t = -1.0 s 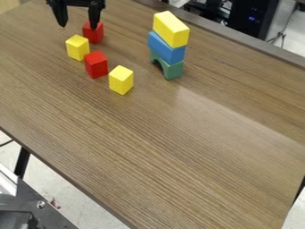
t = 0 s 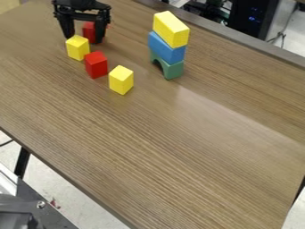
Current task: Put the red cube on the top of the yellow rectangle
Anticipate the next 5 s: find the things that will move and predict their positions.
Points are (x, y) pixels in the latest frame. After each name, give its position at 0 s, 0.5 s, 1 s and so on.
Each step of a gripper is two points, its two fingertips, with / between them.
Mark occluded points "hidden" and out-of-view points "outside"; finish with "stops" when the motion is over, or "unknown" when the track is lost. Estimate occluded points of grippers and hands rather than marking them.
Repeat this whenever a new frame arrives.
red cube: (93, 32) (93, 32) (93, 32) (96, 30) (104, 24) (124, 9) (134, 3) hidden hidden hidden hidden
black robot gripper: (70, 39)/(99, 43) (76, 38)/(103, 44) (80, 39)/(105, 45) (85, 36)/(106, 41) (93, 31)/(115, 35) (114, 16)/(136, 18) (124, 5)/(146, 7) outside outside outside outside

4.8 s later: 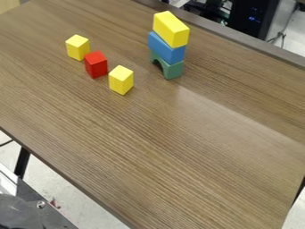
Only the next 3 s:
red cube: hidden hidden (175, 2) (172, 6) stops
black robot gripper: outside outside (163, 10)/(187, 6) (159, 16)/(184, 12) (158, 17)/(183, 13) (159, 15)/(184, 10) (158, 15)/(183, 10)

